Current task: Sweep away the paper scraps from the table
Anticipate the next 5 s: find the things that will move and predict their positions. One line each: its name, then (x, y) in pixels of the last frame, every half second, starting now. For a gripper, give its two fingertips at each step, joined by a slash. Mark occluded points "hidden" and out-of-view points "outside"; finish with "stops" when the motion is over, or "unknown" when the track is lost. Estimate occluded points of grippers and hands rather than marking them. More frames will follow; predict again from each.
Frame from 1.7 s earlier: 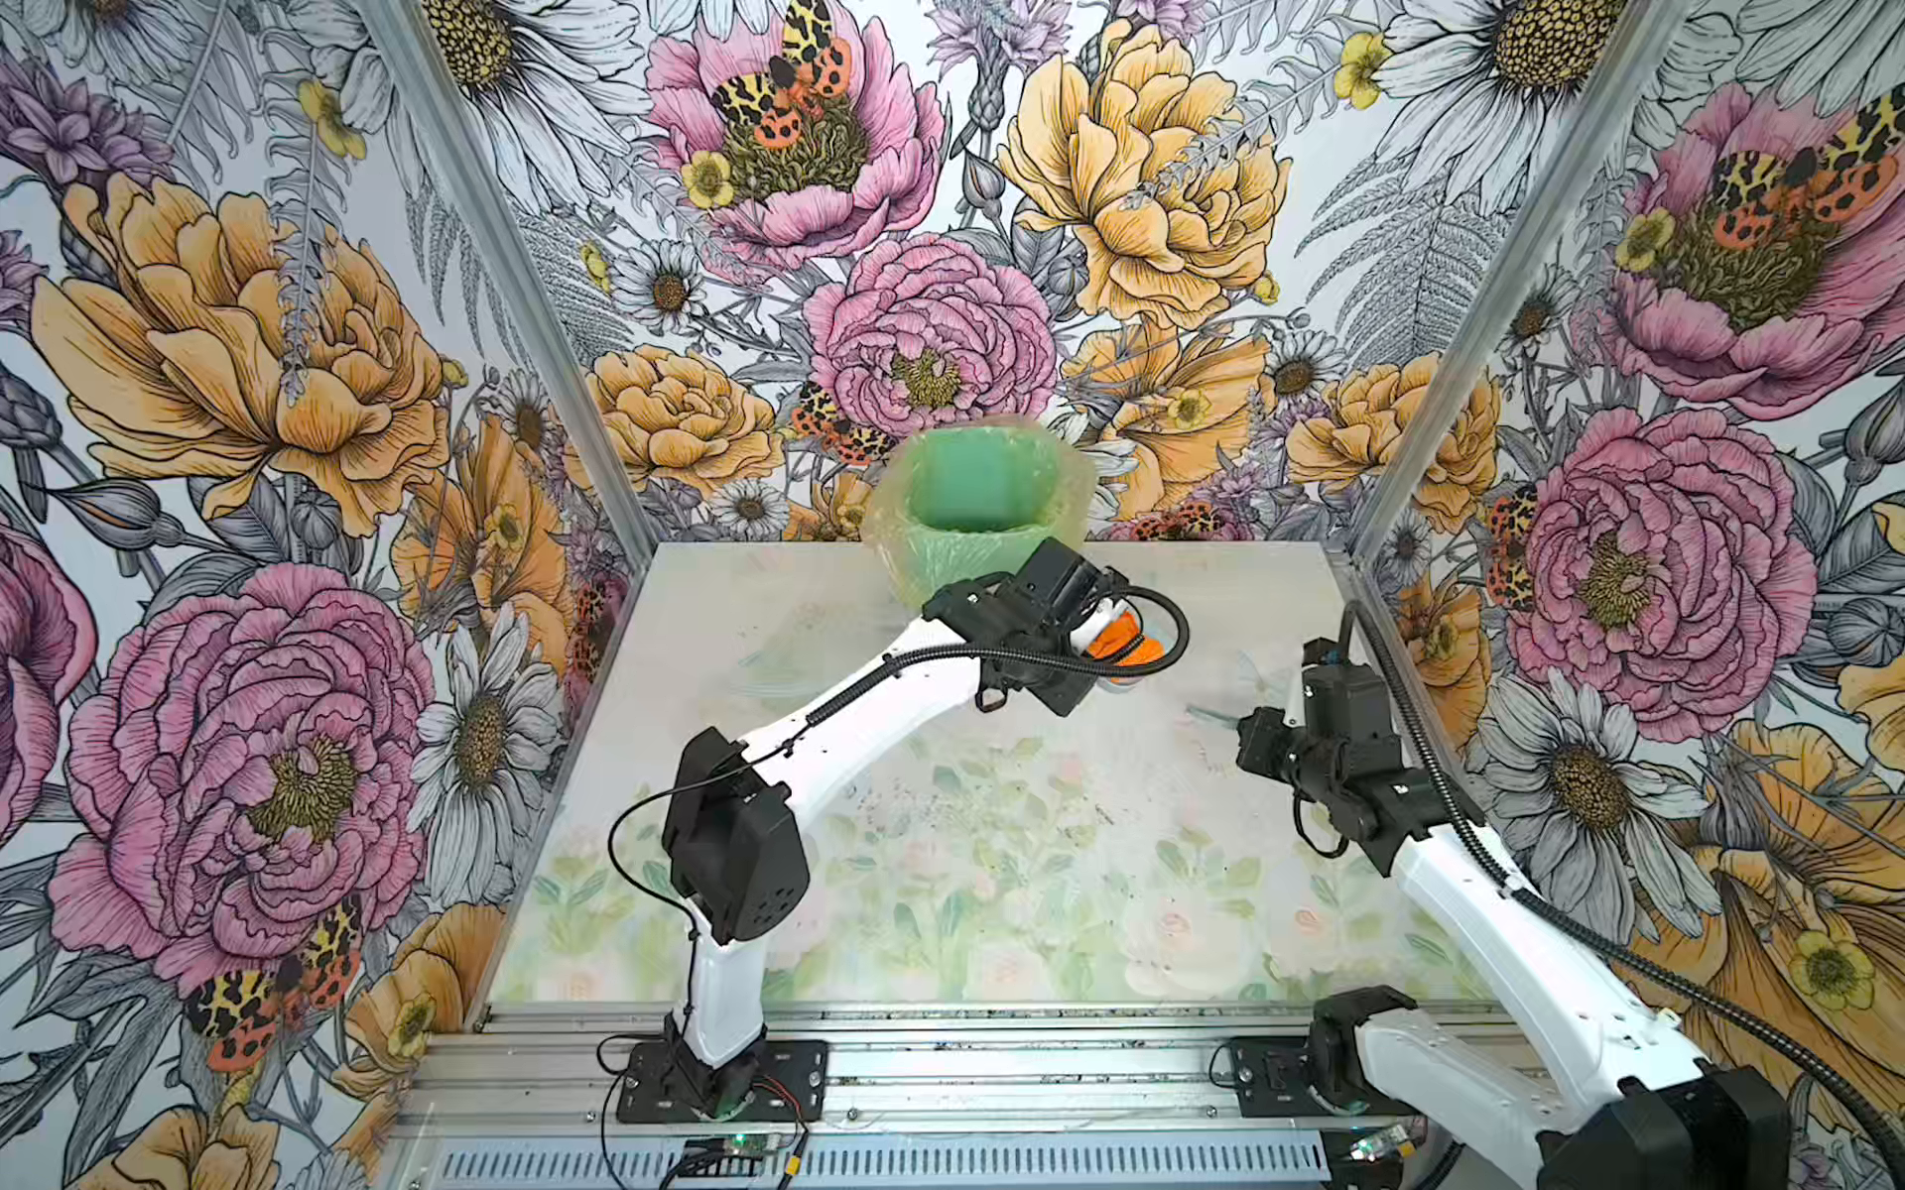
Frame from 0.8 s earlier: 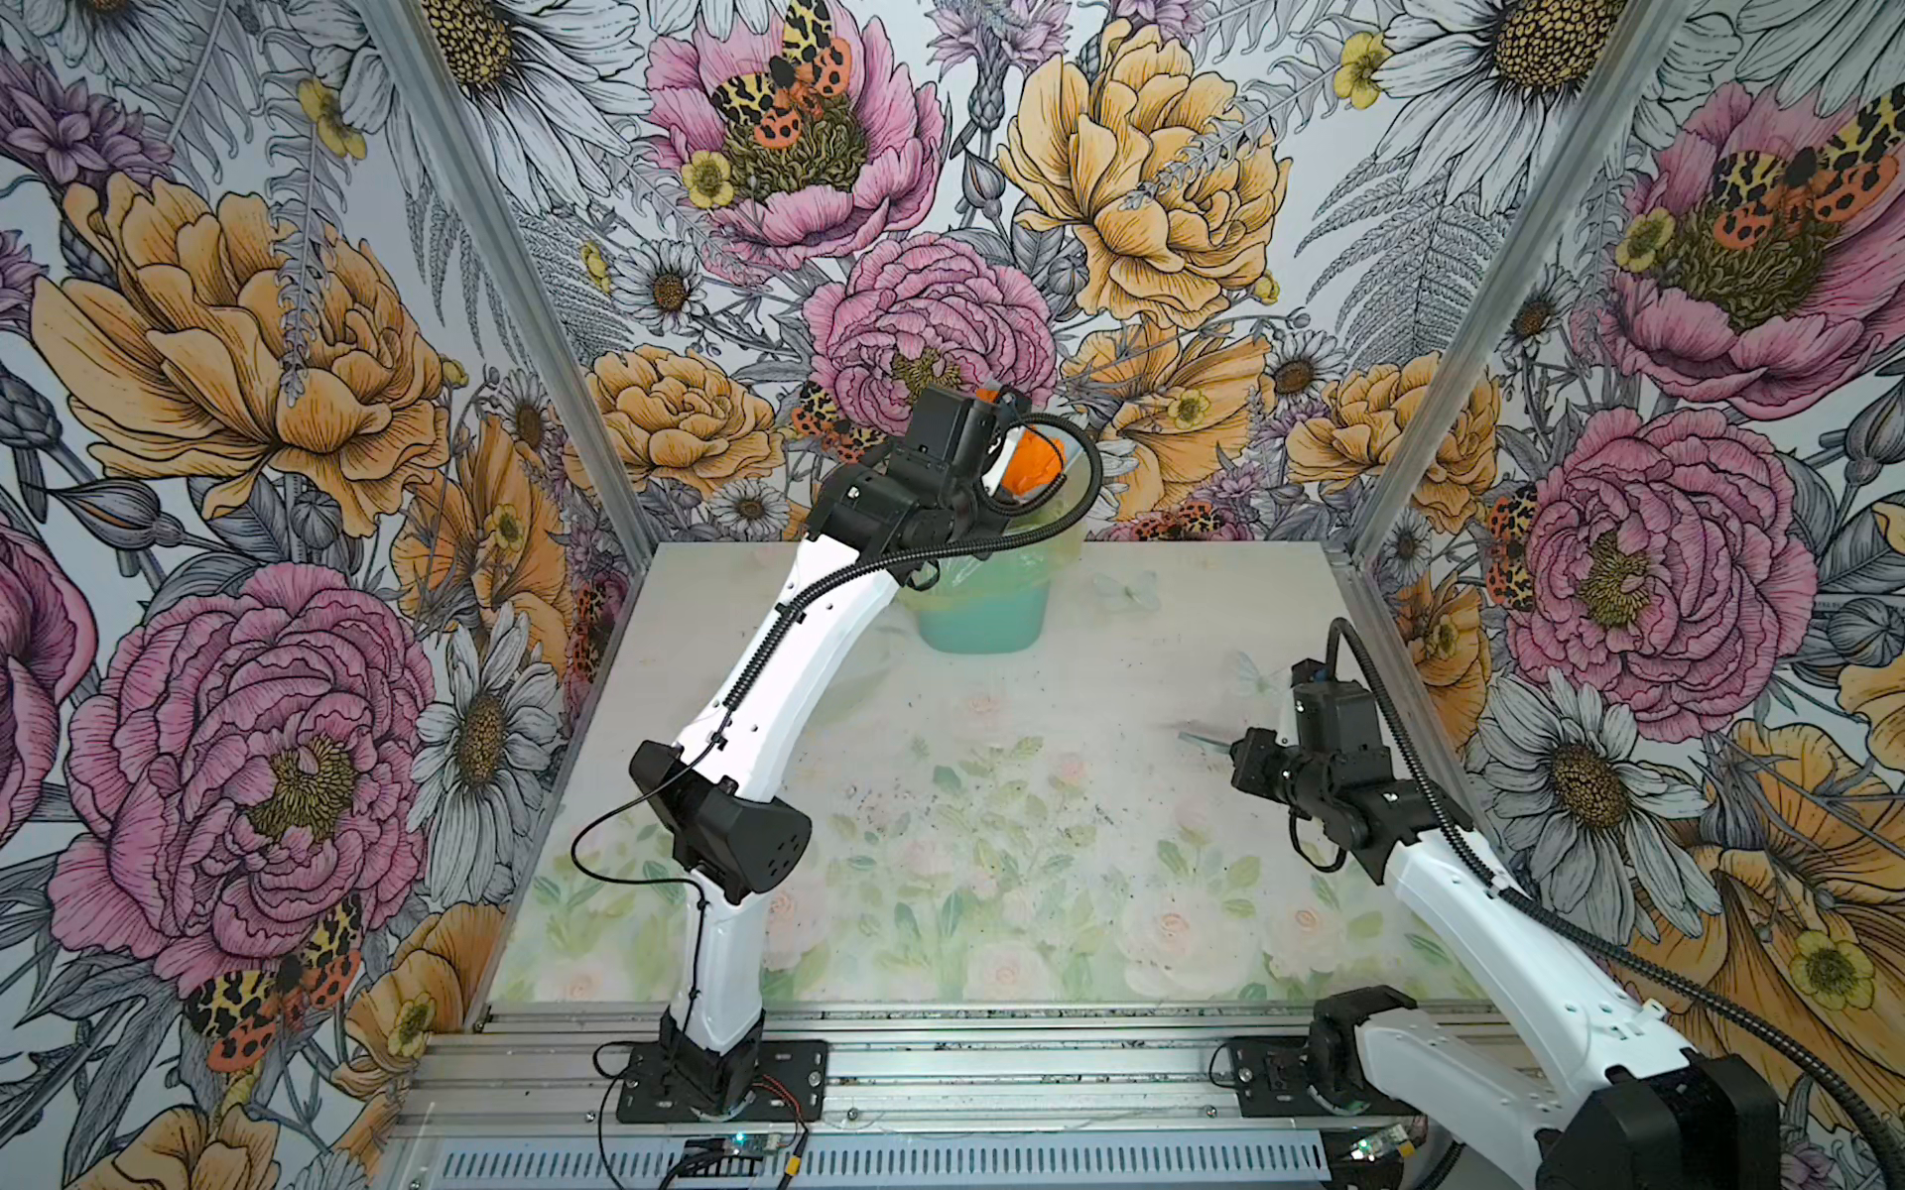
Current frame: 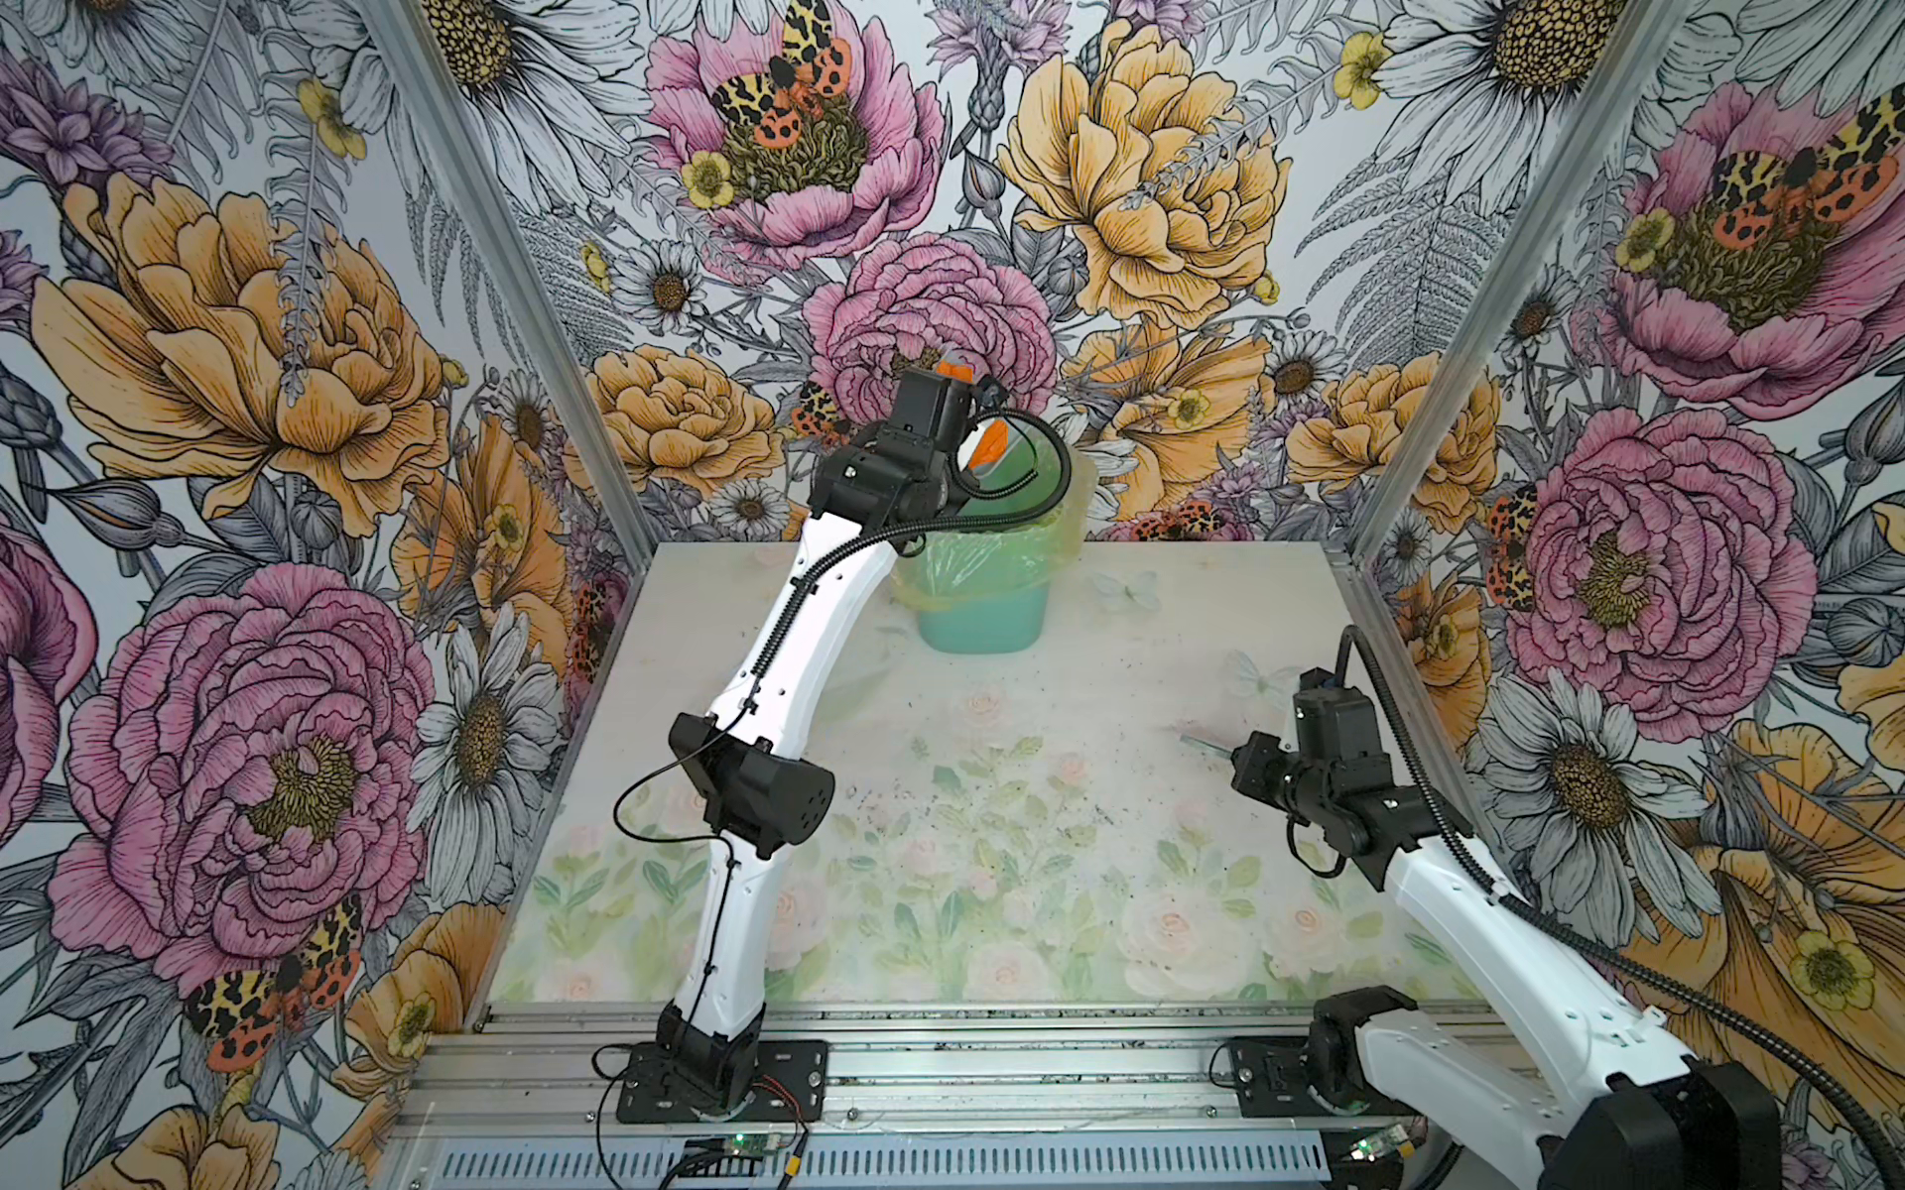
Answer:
grey-blue dustpan: (973, 431) (972, 429) (971, 427) (970, 425) (961, 405) (949, 354) (1034, 436) (1117, 554) (1083, 644) (1038, 675) (996, 700)
small hand brush: (1220, 747) (1219, 748) (1218, 749) (1217, 750) (1217, 757) (1220, 747) (1232, 704) (1239, 672) (1209, 706) (1176, 728) (1143, 750)
left gripper: (947, 455)/(958, 461) (952, 454)/(965, 459) (958, 453)/(972, 457) (964, 452)/(979, 455) (955, 440)/(969, 443) (941, 404)/(955, 407) (1012, 485)/(1025, 491) (1081, 594)/(1093, 603) (1047, 672)/(1059, 681) (1001, 709)/(1013, 718) (958, 739)/(970, 746)
right gripper: (1235, 750)/(1235, 765) (1235, 752)/(1234, 767) (1235, 754)/(1233, 769) (1235, 756)/(1232, 771) (1233, 763)/(1232, 778) (1237, 750)/(1235, 765) (1249, 704)/(1246, 717) (1252, 667)/(1249, 679) (1219, 697)/(1219, 709) (1194, 718)/(1194, 730) (1160, 737)/(1160, 749)

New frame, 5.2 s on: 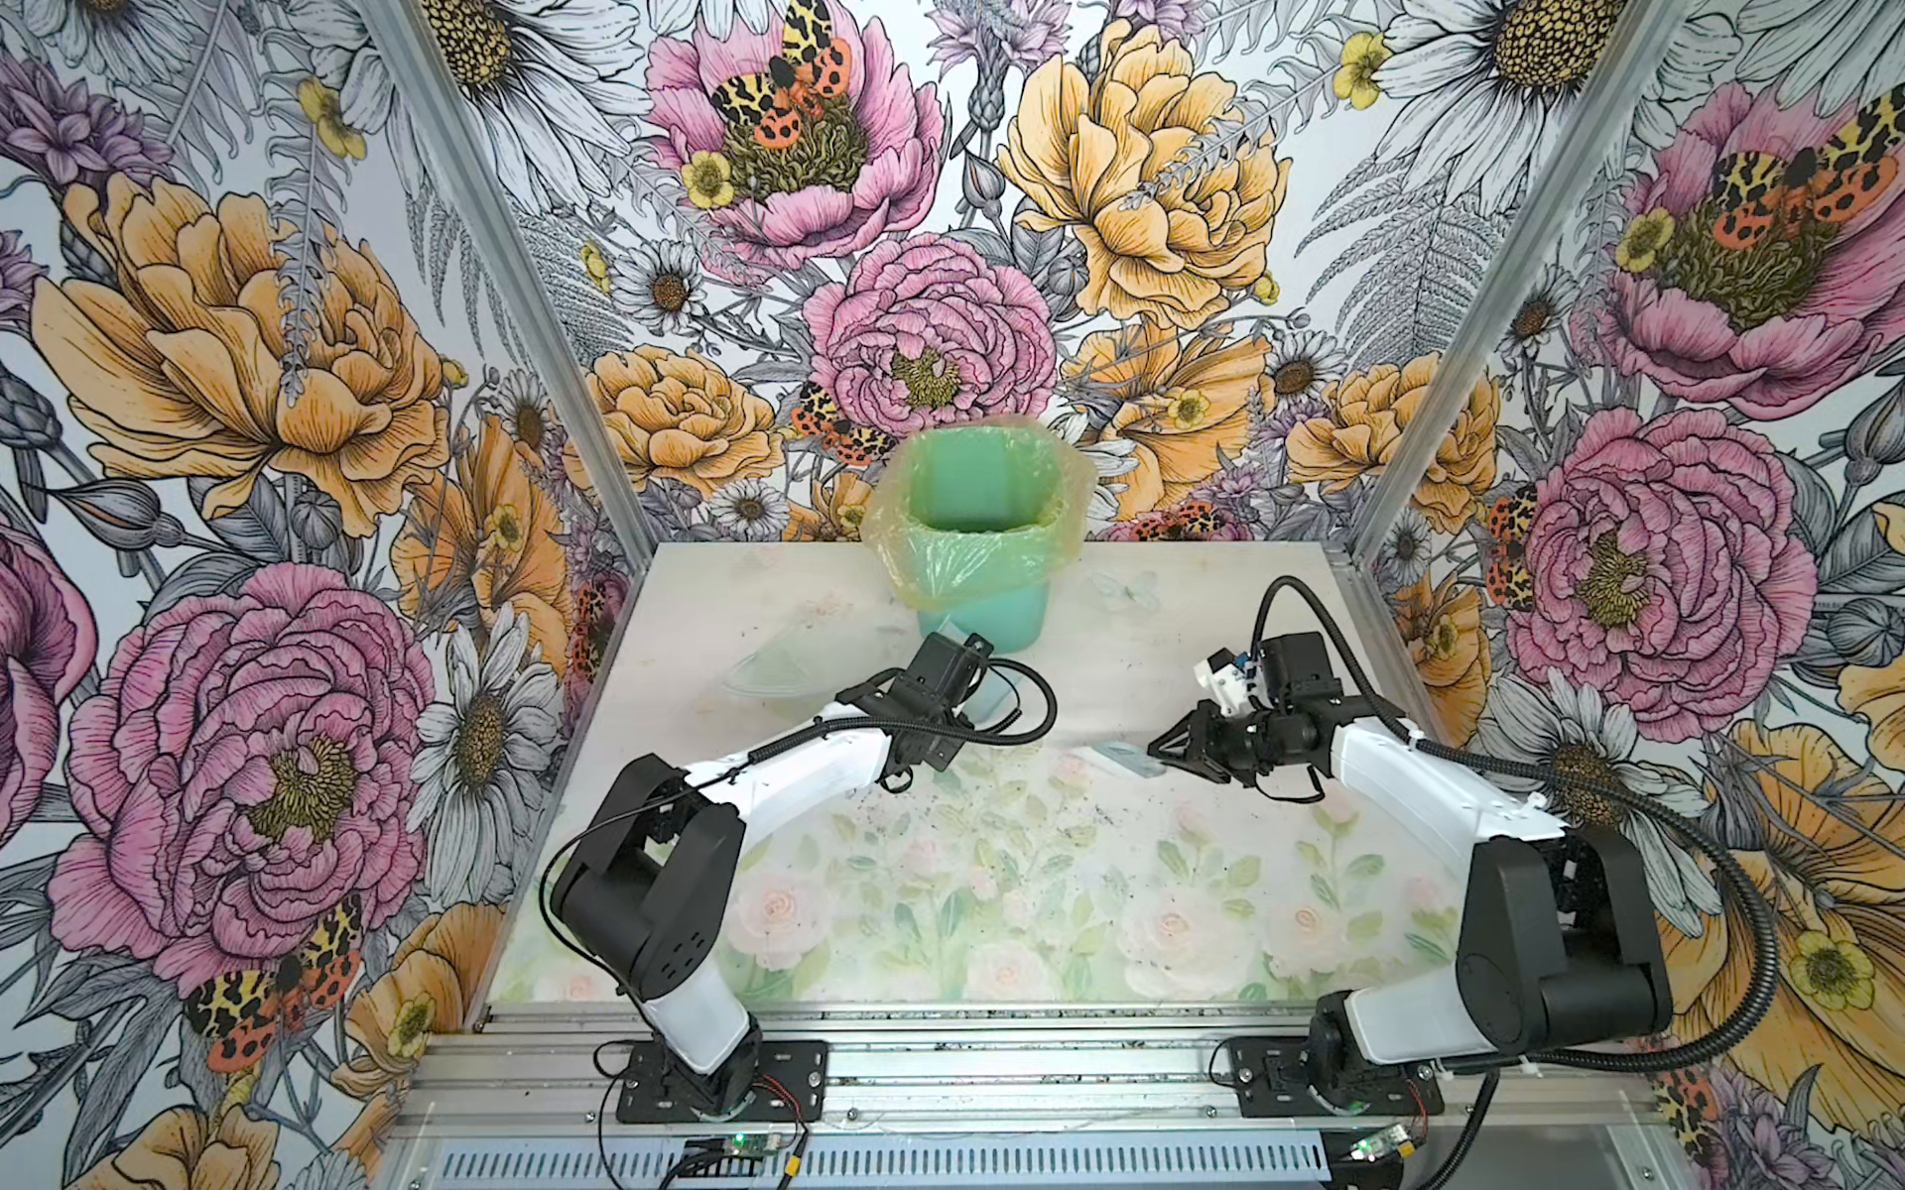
grey-blue dustpan: (976, 702) (944, 708) (899, 712) (871, 714) (863, 715) (846, 719) stops
small hand brush: (1131, 759) (1095, 744) (1068, 747) (1040, 756) (1010, 771) (967, 803) (935, 816) (910, 799) stops
left gripper: (941, 744)/(952, 750) (917, 759)/(929, 765) (883, 764)/(897, 768) (863, 768)/(878, 771) (857, 767)/(872, 770) (842, 765)/(857, 768) (835, 767)/(849, 770) (833, 768)/(848, 771) (828, 768)/(857, 771) (822, 756)/(857, 759) (792, 740)/(834, 743)
right gripper: (1149, 744)/(1149, 756) (1110, 729)/(1113, 741) (1084, 731)/(1085, 743) (1060, 735)/(1060, 747) (1032, 748)/(1033, 759) (986, 782)/(988, 793) (955, 793)/(960, 805) (930, 775)/(944, 787) (928, 757)/(952, 774) (976, 761)/(1000, 779) (1070, 722)/(1092, 737)

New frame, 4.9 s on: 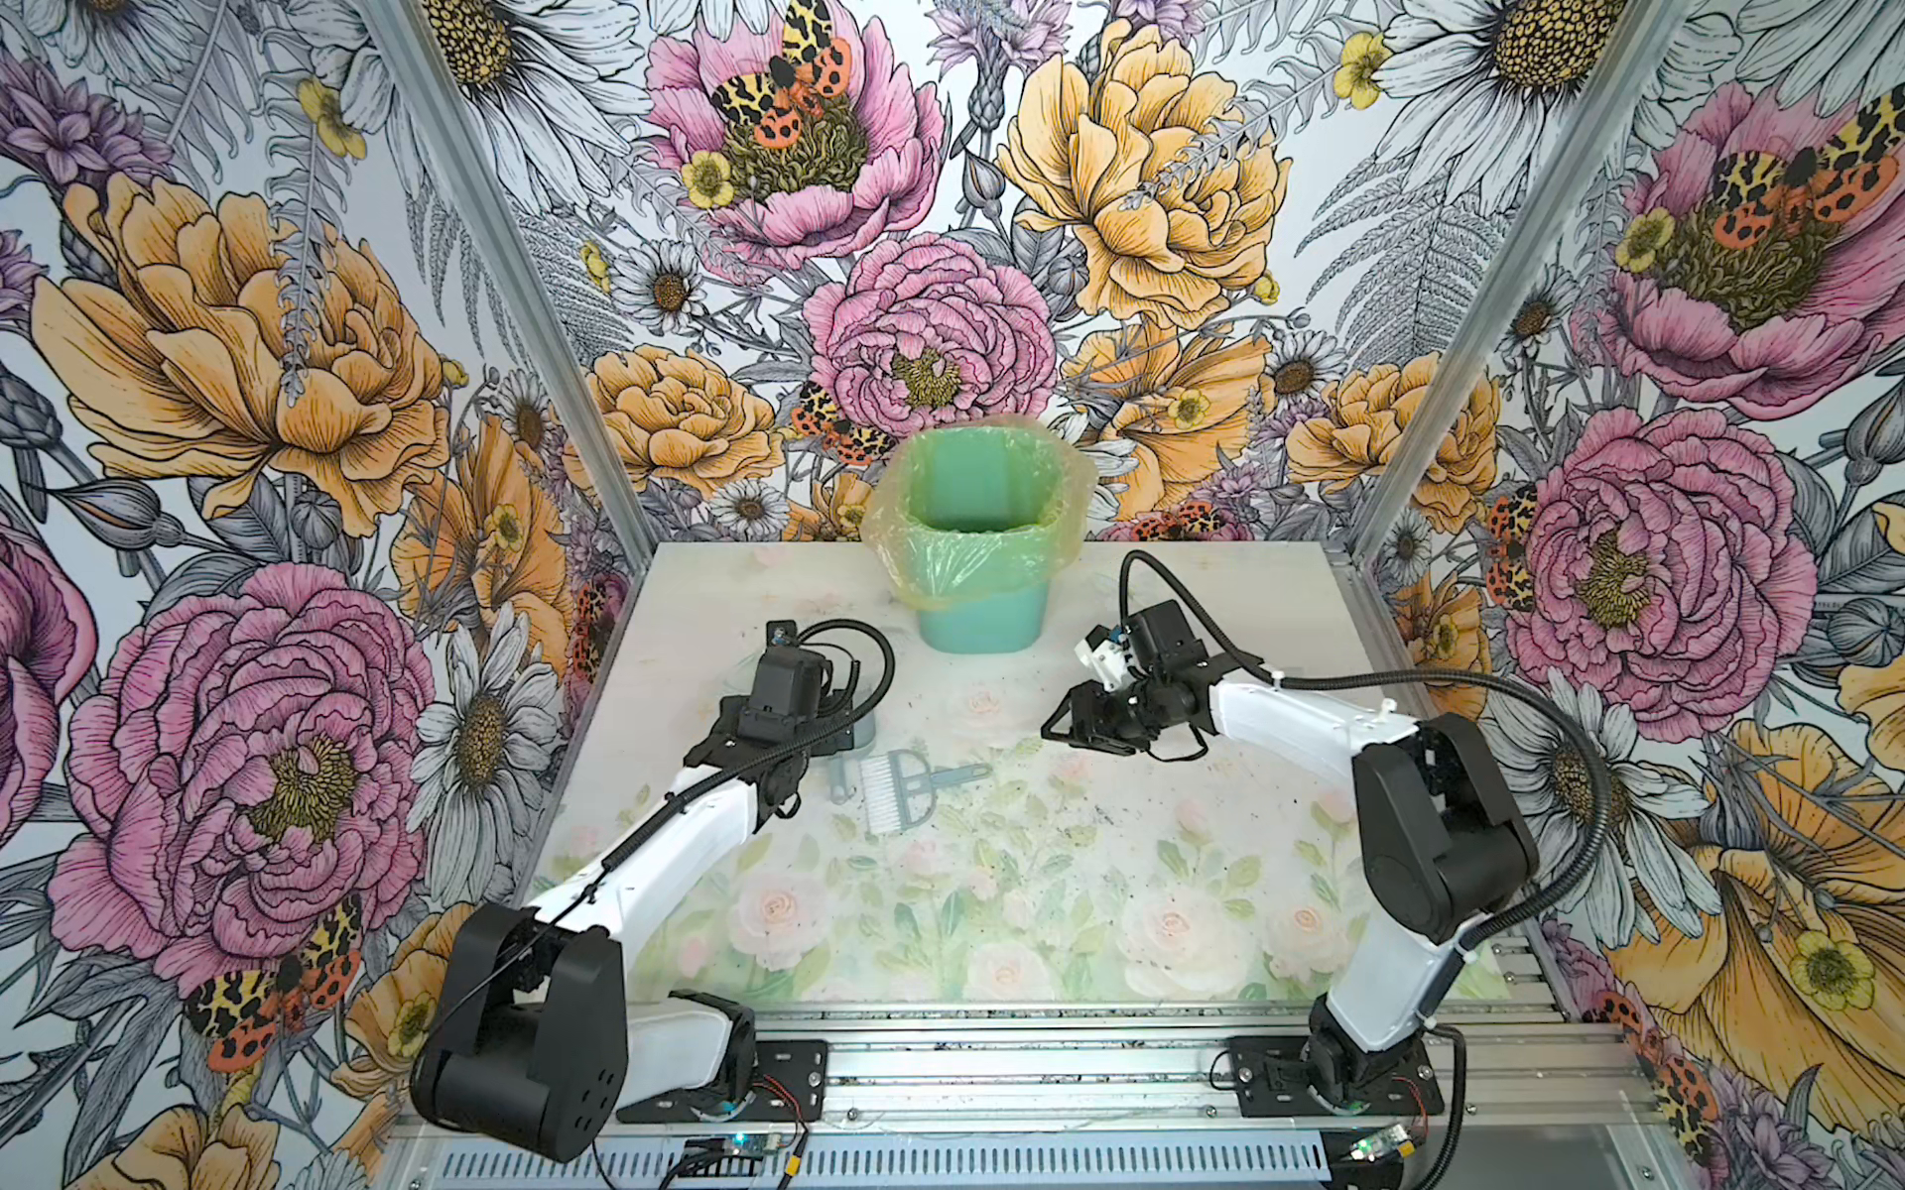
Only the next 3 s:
left gripper: (798, 744)/(839, 747) (767, 726)/(810, 729) (750, 729)/(798, 732) (741, 732)/(789, 735) (743, 723)/(793, 726) stops
right gripper: (1042, 729)/(1066, 741) (1183, 694)/(1196, 723) (1271, 705)/(1274, 747) (1265, 696)/(1265, 741) (1246, 694)/(1246, 741) (1235, 691)/(1235, 741) (1229, 690)/(1229, 741)

